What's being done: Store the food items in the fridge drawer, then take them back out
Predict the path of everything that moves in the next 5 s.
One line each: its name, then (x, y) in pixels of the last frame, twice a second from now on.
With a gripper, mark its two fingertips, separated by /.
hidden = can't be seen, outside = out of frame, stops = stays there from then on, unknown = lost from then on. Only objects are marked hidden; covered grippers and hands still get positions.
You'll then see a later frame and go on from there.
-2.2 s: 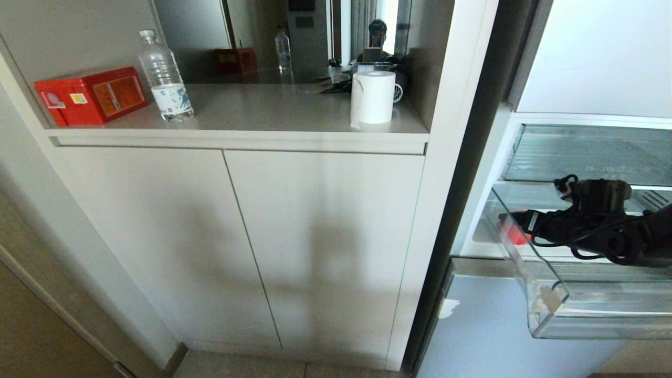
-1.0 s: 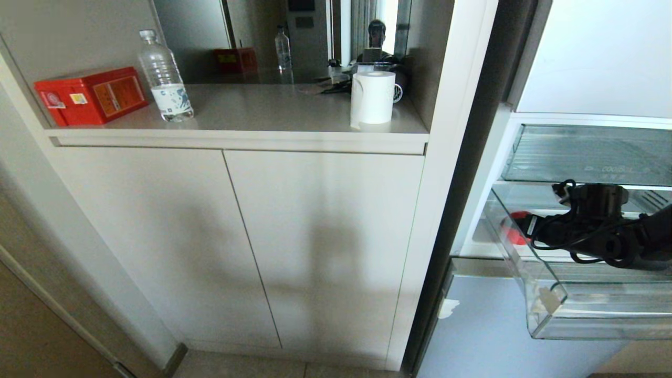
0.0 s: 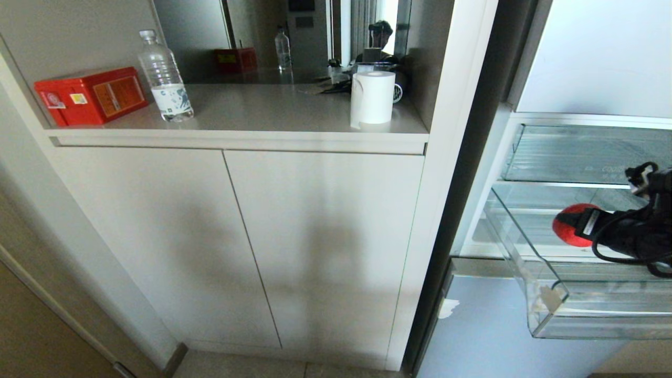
red round fruit: (578, 225) (658, 228) hidden hidden hidden hidden hidden hidden hidden hidden hidden
clear plastic fridge drawer: (596, 260) (596, 260) (584, 254) (486, 225) (415, 214) (391, 212) stops
silver fridge door: hidden hidden hidden (621, 198) (584, 195) (567, 193) stops
robot's right gripper: (553, 202)/(588, 214) (642, 205)/outside outside outside outside outside stops

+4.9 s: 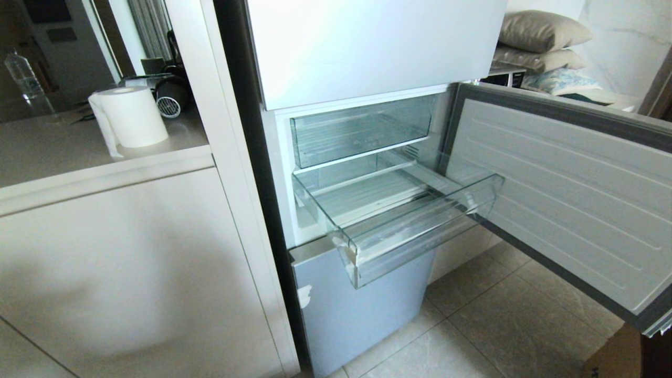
clear plastic fridge drawer: (391, 212) (391, 212) (391, 212) (391, 212) (391, 212) (390, 212) (390, 211) (385, 207) (373, 191) stops
robot's right gripper: outside outside outside outside outside (601, 224)/(602, 224) (493, 229)/(494, 229) (441, 199)/(442, 199) (415, 181)/(416, 181) (406, 196)/(406, 196) (393, 167)/(393, 167)

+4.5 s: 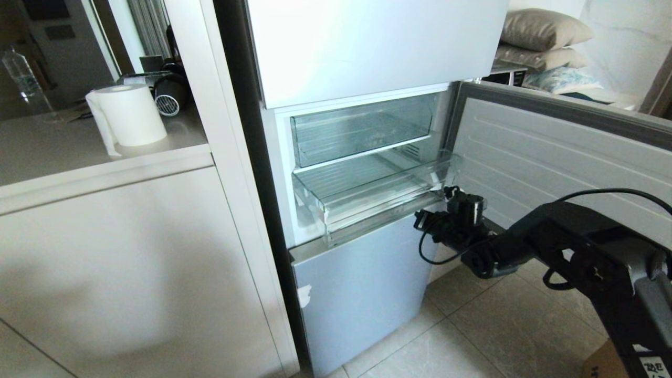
clear plastic fridge drawer: (373, 191) (371, 190) (370, 188) (369, 187) (369, 187) (369, 187) (369, 187) (369, 187) (369, 186) (363, 182) (361, 179)
robot's left gripper: outside outside outside outside outside (239, 265)/(240, 266) (336, 214)/(337, 215) (343, 224)/(344, 224) (342, 213)/(343, 213) (329, 191)/(331, 191) (319, 179)/(321, 179)
robot's right gripper: (407, 199)/(407, 200) (393, 167)/(393, 167) (401, 184)/(402, 184) (445, 197)/(446, 197) (490, 212)/(491, 212) (504, 230)/(505, 230) (581, 243)/(583, 244) outside outside stops

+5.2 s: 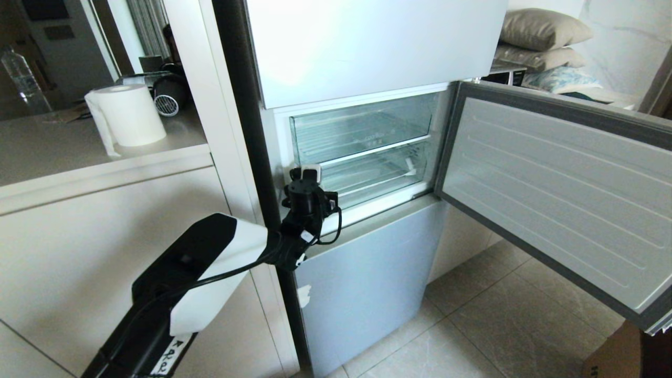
robot's left gripper: (318, 179)/(320, 179) (321, 184)/(323, 184) (321, 188)/(322, 188) (316, 185)/(318, 185) (329, 179)/(330, 180) (299, 147)/(301, 148) (7, 102)/(9, 102) outside outside outside outside

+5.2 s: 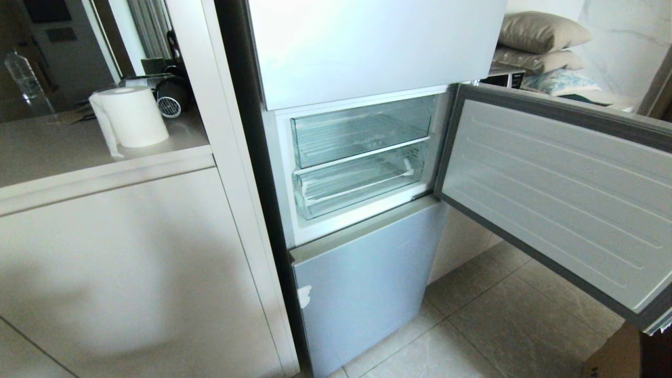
silver fridge door: (567, 193) (567, 193) (567, 193) (567, 193) (567, 193) (567, 193) (567, 195) (566, 200) (565, 206) (563, 211) (541, 217)
robot's right gripper: outside outside outside outside outside outside outside outside outside outside (572, 175)/(572, 176)

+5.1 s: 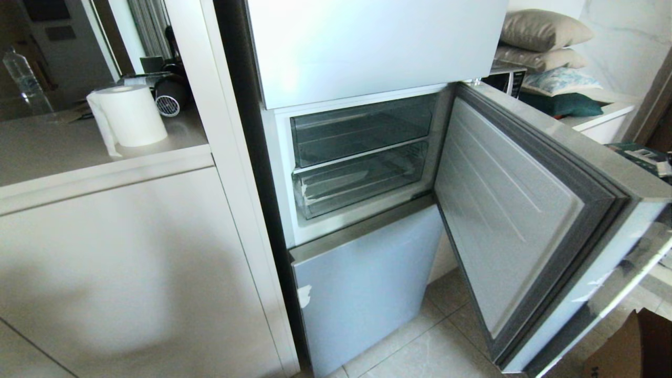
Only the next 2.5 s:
silver fridge door: (538, 217) (408, 191) (386, 180) (372, 170) stops
robot's right gripper: (556, 174)/(556, 175) (426, 145)/(427, 146) (380, 158)/(381, 159) (470, 209)/(471, 209) (657, 326)/(658, 325) outside

